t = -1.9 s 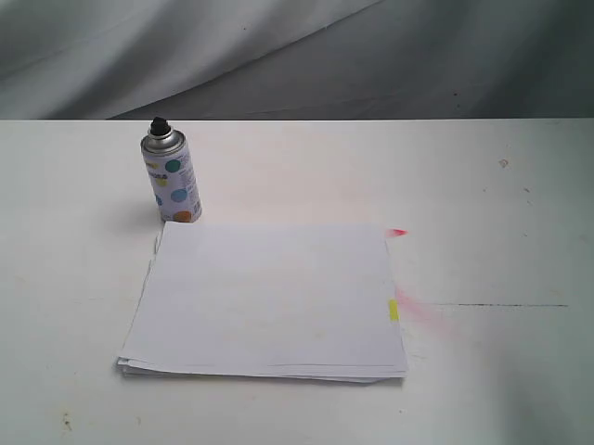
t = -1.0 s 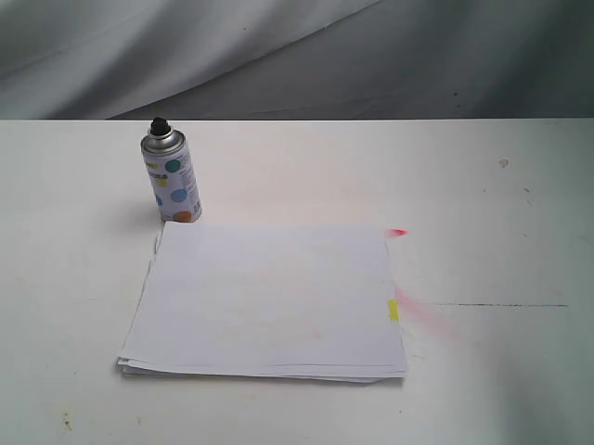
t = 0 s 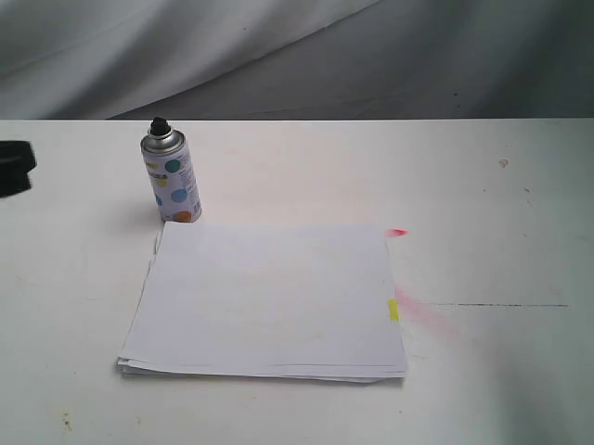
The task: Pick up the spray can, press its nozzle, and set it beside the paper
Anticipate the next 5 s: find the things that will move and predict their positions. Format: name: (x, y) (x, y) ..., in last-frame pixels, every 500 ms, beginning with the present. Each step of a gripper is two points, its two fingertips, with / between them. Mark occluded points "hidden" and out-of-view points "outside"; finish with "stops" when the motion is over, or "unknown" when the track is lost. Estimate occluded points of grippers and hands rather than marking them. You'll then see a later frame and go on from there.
robot's left gripper: (29, 152)/(29, 152) (72, 163)/(72, 163) (75, 170)/(75, 170) (101, 195)/(101, 195) (145, 225)/(145, 225) (120, 211)/(175, 217) (120, 200)/(176, 204) (142, 192)/(195, 197) (154, 183)/(205, 189) (159, 175)/(208, 184) (160, 174)/(207, 182)

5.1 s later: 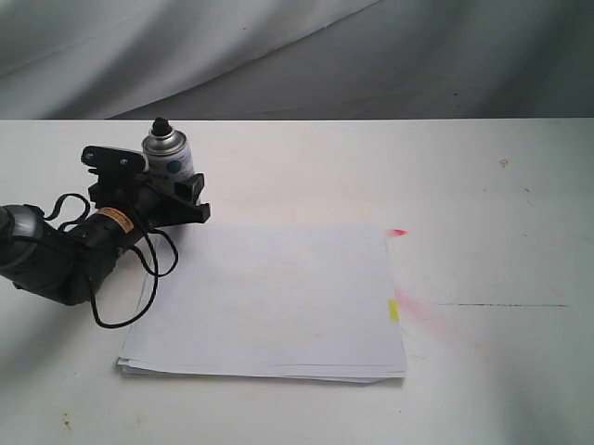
spray can with colored dots: (174, 173) (173, 168) (129, 116) (185, 140) (198, 175) (200, 212) (188, 216) (204, 219) (200, 217) stops
robot's left gripper: (162, 174)/(204, 181) (160, 166)/(200, 175) (116, 116)/(164, 131) (171, 133)/(212, 165) (186, 154)/(221, 192) (201, 201)/(226, 245) (178, 196)/(202, 242) (192, 195)/(213, 243) (187, 193)/(208, 241) stops

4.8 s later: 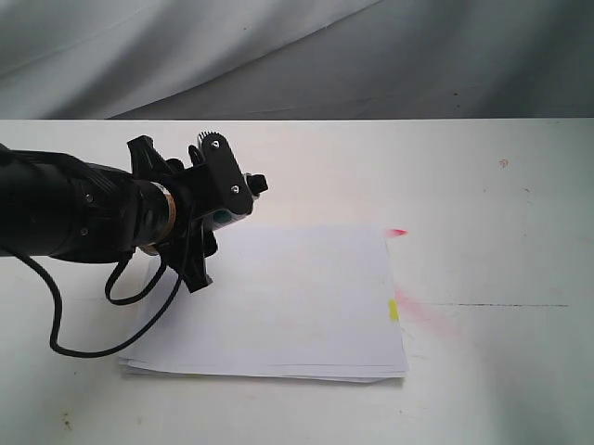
spray can with colored dots: (200, 217) (200, 217) (200, 217) (200, 217) (200, 217) (200, 217) (196, 218) (180, 222) stops
robot's left gripper: (187, 193)/(208, 241) (187, 193)/(207, 241) (187, 193)/(207, 241) (187, 193)/(207, 241) (187, 193)/(207, 241) (187, 193)/(207, 241) (186, 193)/(206, 241) (163, 198)/(185, 245) stops
robot's right gripper: outside outside outside (385, 108)/(385, 108) (297, 173)/(297, 173) (269, 164)/(269, 164) (257, 179)/(257, 179) (235, 196)/(235, 196) (236, 194)/(236, 194) stops

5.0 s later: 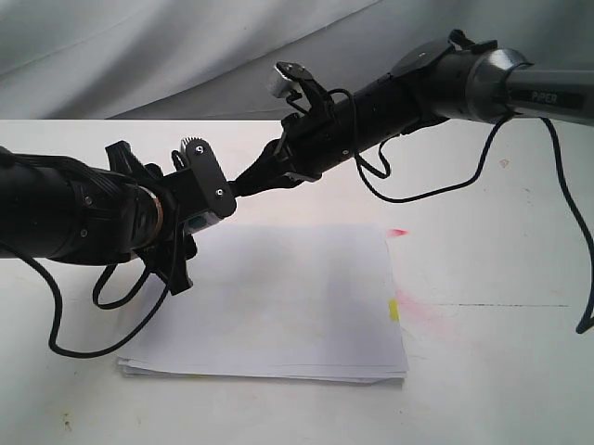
spray can with colored dots: (180, 222) (180, 222) (193, 221) (192, 218) (159, 174) (127, 131) (94, 87) (120, 144) (134, 164) (143, 172) (148, 174)
robot's left gripper: (164, 198)/(186, 245) (164, 198)/(186, 245) (183, 197)/(203, 245) (182, 195)/(203, 242) (73, 49)/(130, 60) (46, 46)/(97, 38) (85, 93)/(129, 89) (112, 153)/(152, 155) (124, 166)/(162, 167) (138, 169)/(175, 173) (138, 169)/(175, 173)
robot's right gripper: (236, 190)/(236, 190) (235, 190)/(235, 190) (313, 107)/(313, 107) (320, 110)/(320, 110) (382, 17)/(382, 17) outside outside outside stops

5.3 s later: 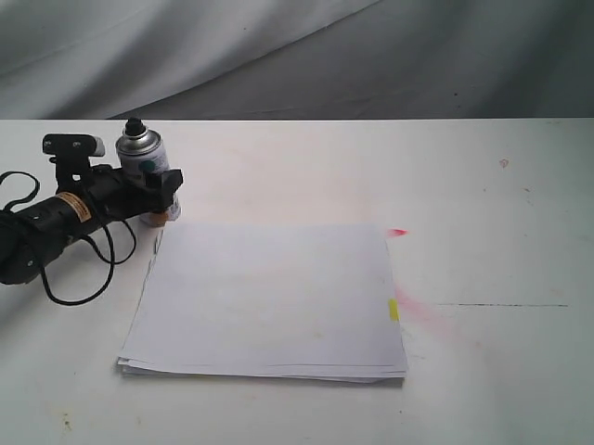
robot's left gripper: (133, 175)/(180, 177) (98, 113)/(162, 122) outside outside outside outside outside outside outside outside outside

